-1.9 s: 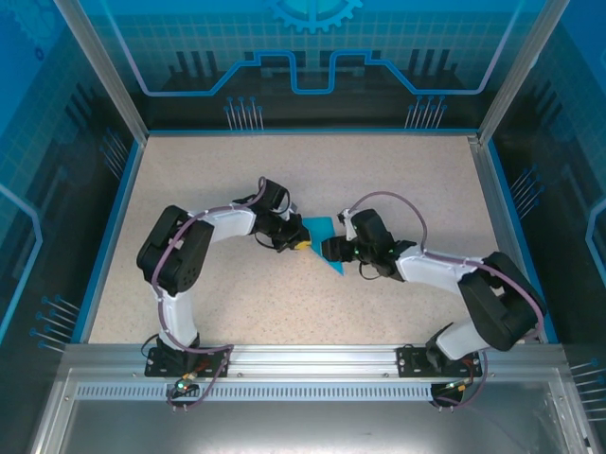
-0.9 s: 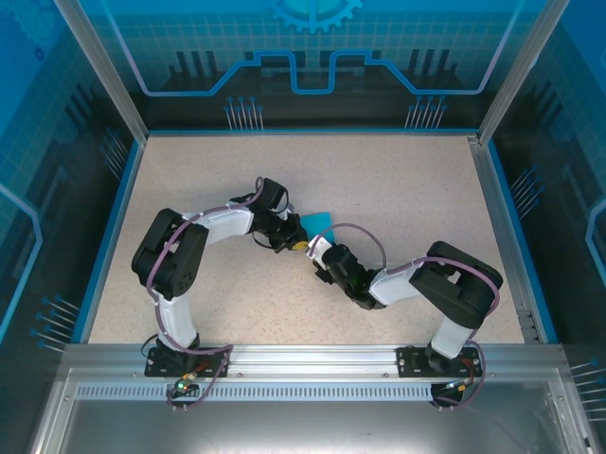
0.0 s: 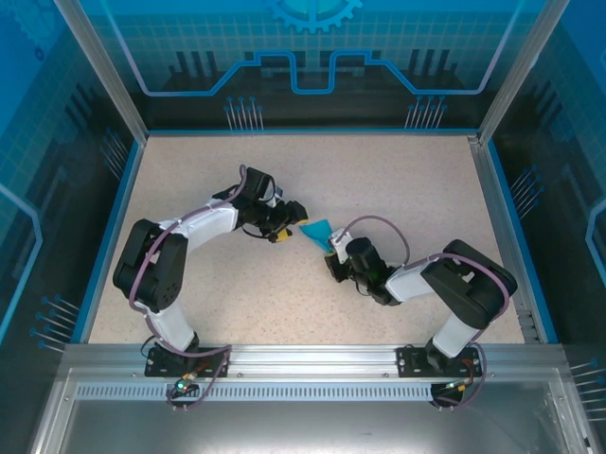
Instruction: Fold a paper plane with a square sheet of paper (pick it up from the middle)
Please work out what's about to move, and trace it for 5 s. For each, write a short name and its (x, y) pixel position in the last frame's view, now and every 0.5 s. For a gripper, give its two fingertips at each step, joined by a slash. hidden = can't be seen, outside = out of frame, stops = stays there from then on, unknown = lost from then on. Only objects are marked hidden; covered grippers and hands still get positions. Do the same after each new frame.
robot's left gripper: (291, 234)/(306, 222) (298, 241)/(310, 231) (304, 242)/(313, 234) (306, 244)/(314, 238) (311, 243)/(317, 239) (314, 241)/(319, 238) stops

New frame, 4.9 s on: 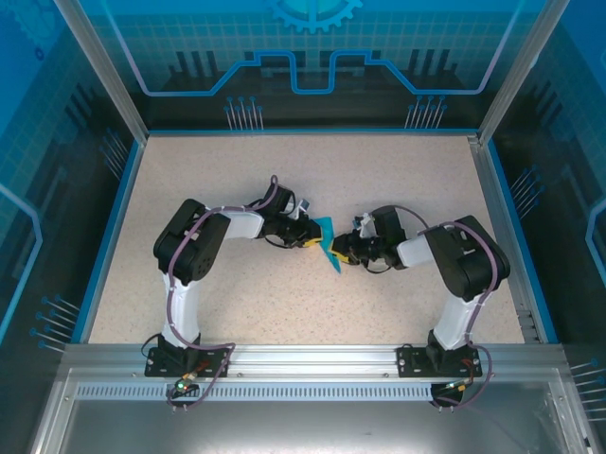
robot's right gripper: (329, 249)/(332, 253) (326, 255)/(333, 257) (327, 257)/(335, 257) (325, 256)/(334, 255) (328, 258)/(332, 257) (331, 257)/(332, 258) (331, 258)/(332, 258) (331, 258)/(332, 258) (331, 258)/(332, 258) (330, 257)/(332, 258) (331, 262)/(334, 264)

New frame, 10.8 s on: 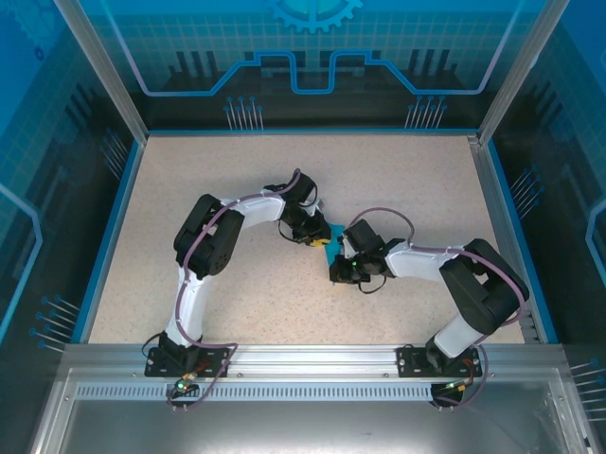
robot's left gripper: (324, 244)/(328, 243) (324, 244)/(328, 243) (325, 244)/(329, 242) (326, 243)/(331, 241) (328, 245)/(333, 243) (334, 258)/(339, 257) (335, 258)/(339, 257) (334, 253)/(338, 253) (330, 242)/(334, 241) (322, 226)/(326, 225) (317, 217)/(322, 216)

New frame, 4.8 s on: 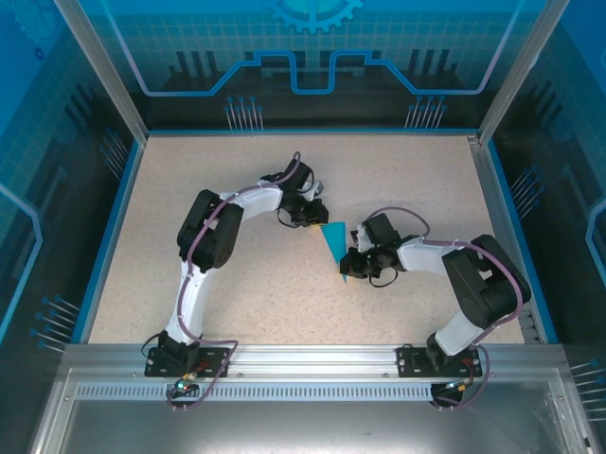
robot's left gripper: (321, 224)/(325, 223) (303, 209)/(310, 208) (330, 236)/(334, 236) (332, 248)/(336, 247) (324, 231)/(328, 231) (303, 209)/(309, 208) (294, 199)/(312, 196) (308, 234)/(336, 234) (323, 243)/(346, 243) (326, 247)/(338, 247) (324, 248)/(325, 248)
robot's right gripper: (341, 272)/(342, 272) (341, 272)/(342, 272) (341, 272)/(342, 272) (341, 272)/(342, 273) (341, 272)/(342, 273) (340, 271)/(342, 272) (346, 233)/(368, 238) (383, 239)/(414, 249) (390, 247)/(420, 258) stops

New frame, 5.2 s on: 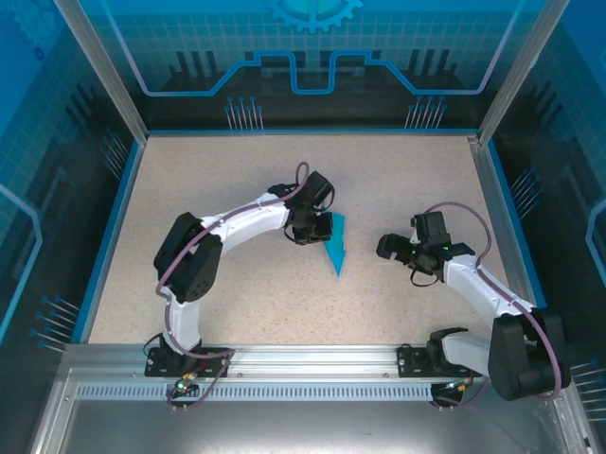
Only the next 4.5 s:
robot's left gripper: (324, 240)/(324, 239) (333, 231)/(334, 231) (332, 241)/(333, 241) (329, 246)/(329, 245) (324, 249)/(326, 249) (324, 249)/(325, 249) (323, 249)/(324, 249) (316, 247)/(321, 244) (315, 247)/(319, 245) (311, 249)/(315, 247)
robot's right gripper: (383, 248)/(412, 259) (367, 231)/(390, 241) (343, 242)/(361, 249) (333, 239)/(350, 245) (330, 241)/(347, 248) (327, 252)/(346, 257) (323, 253)/(340, 256) (327, 254)/(341, 256) (327, 254)/(339, 256) (333, 251)/(337, 252)

